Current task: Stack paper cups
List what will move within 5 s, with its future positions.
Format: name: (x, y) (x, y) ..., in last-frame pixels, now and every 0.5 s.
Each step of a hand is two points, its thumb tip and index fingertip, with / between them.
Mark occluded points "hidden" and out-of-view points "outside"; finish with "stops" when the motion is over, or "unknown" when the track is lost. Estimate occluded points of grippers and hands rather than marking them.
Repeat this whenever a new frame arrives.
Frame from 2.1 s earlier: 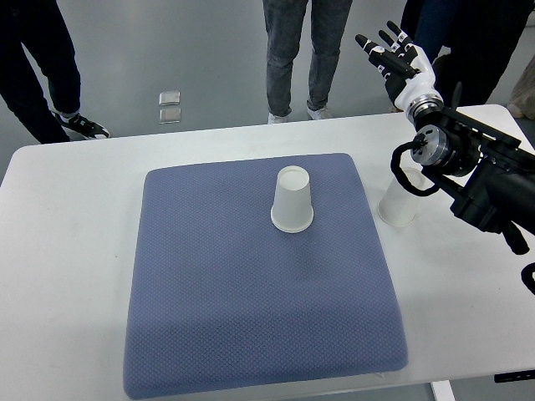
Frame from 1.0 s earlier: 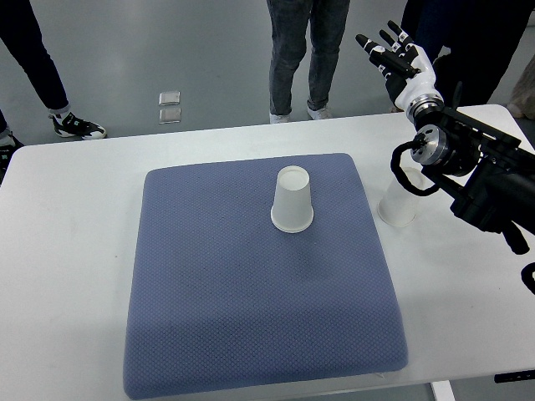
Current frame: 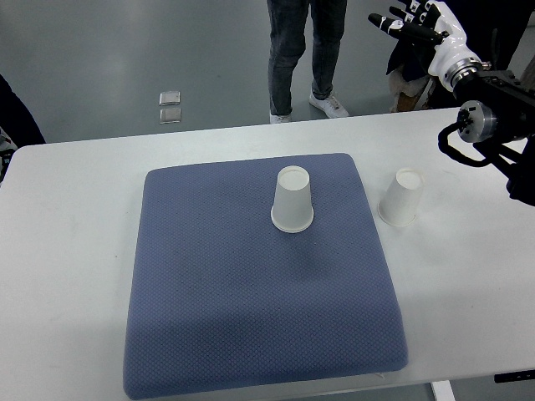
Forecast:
white and black robot hand: (369, 17)/(395, 0) (348, 91)/(337, 29) (382, 156)/(336, 110) (410, 196)/(358, 159) (411, 203)/(362, 168) (413, 205)/(366, 171) (412, 209)/(369, 179) (406, 211)/(374, 190) (402, 211)/(377, 195) (408, 221)/(366, 195) (414, 207)/(372, 180)

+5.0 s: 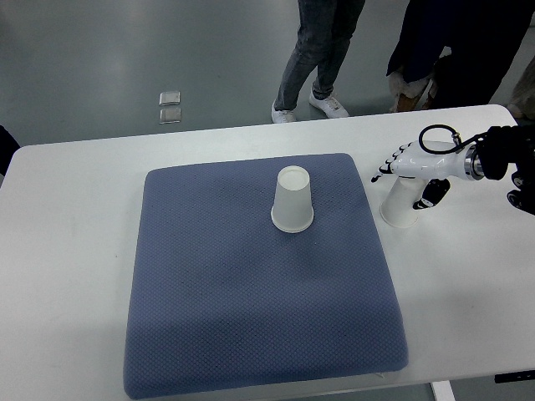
white paper cup: (404, 200) (405, 199) (405, 200) (396, 174) (387, 149) (338, 143) (290, 146) (289, 158) (288, 164) (292, 168) (290, 172)
white and black robot hand: (414, 207)/(372, 180) (415, 210)/(377, 187) (413, 205)/(388, 193) (405, 178)/(379, 166) (397, 151)/(370, 140) (349, 146)/(319, 135) (302, 148)/(269, 139) (301, 160)/(269, 152) (299, 167)/(267, 159) (299, 174)/(268, 166) (301, 171)/(268, 160)

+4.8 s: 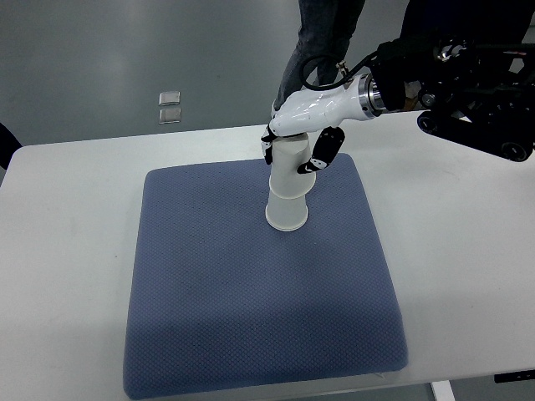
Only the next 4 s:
white paper cup: (292, 165) (289, 183) (287, 193) stops
white and black robot hand: (298, 171)/(268, 163) (305, 171)/(268, 157) (323, 135)/(290, 105) (351, 70)/(338, 27) (364, 40)/(375, 15) (379, 42)/(383, 12) (392, 55)/(386, 21) (398, 68)/(392, 34) (401, 75)/(396, 42)

